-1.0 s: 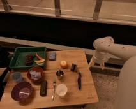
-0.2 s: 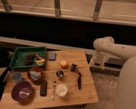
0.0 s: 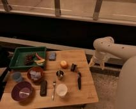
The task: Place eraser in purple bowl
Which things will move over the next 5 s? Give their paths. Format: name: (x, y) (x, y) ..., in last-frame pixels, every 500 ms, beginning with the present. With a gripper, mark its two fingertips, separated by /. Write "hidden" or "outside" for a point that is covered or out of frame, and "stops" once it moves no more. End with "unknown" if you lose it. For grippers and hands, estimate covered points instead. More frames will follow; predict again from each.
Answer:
robot's right gripper: (91, 66)/(104, 68) (91, 66)/(104, 68) (91, 66)/(104, 68) (86, 67)/(99, 68) (73, 69)/(85, 66) (57, 77)/(70, 71) (53, 80)/(66, 73) (50, 82)/(63, 74) (40, 85)/(52, 76) (35, 90)/(46, 79) (34, 90)/(46, 79)

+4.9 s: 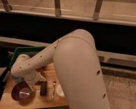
black rectangular eraser: (43, 88) (43, 88) (43, 88) (43, 88) (45, 87) (45, 86) (45, 82) (39, 80) (27, 84) (24, 87) (25, 88)
robot's right gripper: (34, 90)/(46, 79) (38, 89)/(49, 80) (40, 89)/(51, 80) (40, 90)/(51, 83) (44, 88)/(48, 86) (44, 88)/(48, 86) (45, 82)/(48, 80) (40, 80)/(44, 78) (25, 85)/(29, 82) (16, 93)/(21, 87) (18, 95)/(30, 81)

